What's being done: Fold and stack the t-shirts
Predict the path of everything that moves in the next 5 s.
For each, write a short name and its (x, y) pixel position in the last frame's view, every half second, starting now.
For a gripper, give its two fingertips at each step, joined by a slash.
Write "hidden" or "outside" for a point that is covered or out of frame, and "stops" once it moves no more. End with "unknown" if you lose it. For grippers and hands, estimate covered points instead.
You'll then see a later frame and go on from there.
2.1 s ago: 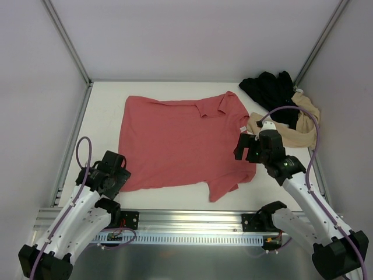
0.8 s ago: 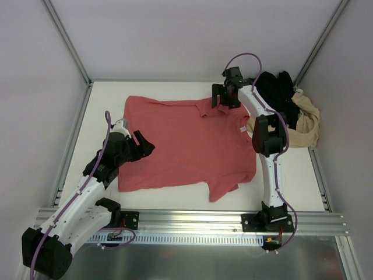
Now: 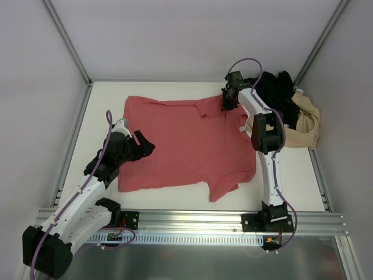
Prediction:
robot's left gripper: (142, 149)/(154, 145) (142, 150)/(154, 146) (142, 150)/(154, 147) (142, 151)/(154, 148) (142, 151)/(154, 148) (142, 151)/(154, 148) (142, 152)/(153, 148) (140, 135)/(152, 131) (125, 111)/(136, 105) (125, 92)/(134, 90) (125, 98)/(134, 97)
robot's right gripper: (223, 110)/(224, 110) (233, 111)/(243, 113) (239, 107)/(249, 109) (234, 102)/(244, 104) (234, 105)/(243, 106) (234, 109)/(242, 111) (238, 111)/(238, 111) (241, 105)/(241, 105) (240, 104)/(240, 104) (237, 107)/(237, 107) (236, 109)/(236, 109)

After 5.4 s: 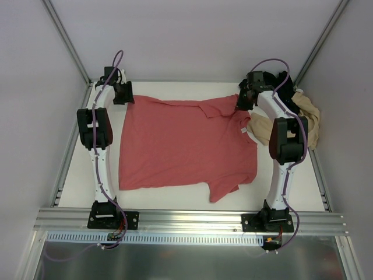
robot's left gripper: (125, 104)/(134, 102) (129, 101)/(138, 100) (126, 100)/(135, 98) (130, 99)/(138, 96) (135, 100)/(135, 100) (133, 100)/(134, 100) (132, 99)/(133, 98) (133, 103)/(133, 103) (133, 108)/(134, 107) (136, 111)/(136, 111) (137, 111)/(137, 111)
robot's right gripper: (236, 109)/(236, 109) (236, 109)/(236, 109) (236, 110)/(236, 110) (236, 110)/(236, 110) (236, 110)/(236, 110) (239, 109)/(239, 109) (247, 107)/(247, 107) (249, 124)/(250, 124) (244, 128)/(258, 133) (242, 139)/(254, 143) (234, 142)/(244, 146)

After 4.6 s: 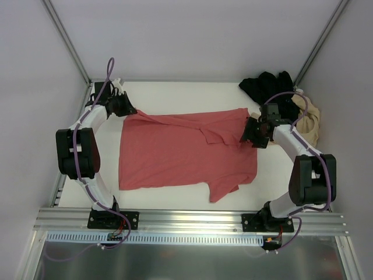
robot's left gripper: (136, 111)/(137, 111) (137, 111)/(137, 111) (137, 111)/(137, 111) (137, 111)/(137, 111) (137, 112)/(137, 112) (134, 122)/(135, 122) (125, 132)/(138, 126) (132, 134)/(140, 129) (128, 142)/(136, 137) (128, 147)/(135, 143) (132, 147)/(133, 146)
robot's right gripper: (241, 141)/(252, 145) (235, 143)/(242, 146) (239, 142)/(239, 142) (250, 135)/(250, 135) (242, 141)/(260, 146) (241, 140)/(259, 146) stops

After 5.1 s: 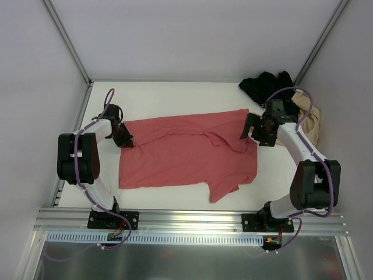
robot's left gripper: (133, 146)/(133, 145) (128, 119)/(128, 119) (129, 111)/(130, 110) (130, 132)/(130, 131) (128, 136)/(128, 135) (111, 144)/(125, 136) (122, 131)/(137, 123) (131, 156)/(145, 149) stops
robot's right gripper: (242, 137)/(260, 144) (242, 137)/(260, 144) (242, 137)/(260, 144) (242, 138)/(260, 144) (242, 138)/(260, 144) (242, 138)/(260, 144) (240, 140)/(257, 146) (240, 146)/(253, 151) (236, 149)/(244, 152) (240, 150)/(240, 150) (249, 143)/(249, 143)

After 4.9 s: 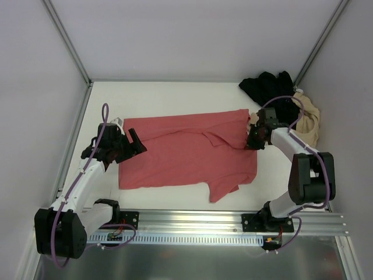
robot's right gripper: (246, 147)/(246, 147) (241, 141)/(259, 146) (211, 138)/(229, 135) (213, 143)/(228, 137) (207, 145)/(220, 140) (208, 145)/(215, 142) (211, 144)/(217, 142) (215, 143)/(215, 143) (215, 143)/(215, 143) (213, 142)/(213, 142) (210, 143)/(210, 143)

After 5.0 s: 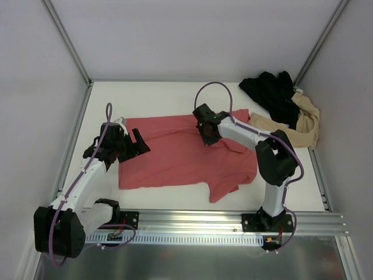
red t-shirt: (189, 151) (189, 151) (189, 151) (189, 151) (189, 151) (189, 151) (189, 150) (189, 149) (190, 147) (190, 143) (189, 136)
robot's left gripper: (134, 155)/(149, 149) (134, 155)/(149, 149) (135, 155)/(149, 149) (135, 155)/(150, 149) (136, 155)/(151, 150) (134, 159)/(148, 153) (139, 172)/(152, 162) (139, 175)/(152, 165) (146, 167)/(158, 156) (148, 159)/(160, 147) (147, 146)/(158, 134)
robot's right gripper: (210, 143)/(210, 143) (209, 141)/(209, 141) (208, 138)/(208, 138) (201, 141)/(219, 134) (212, 145)/(231, 139) (223, 166)/(243, 163) (215, 165)/(234, 163) (215, 164)/(234, 162) (215, 159)/(233, 158) (214, 152)/(232, 151) (212, 142)/(229, 142)

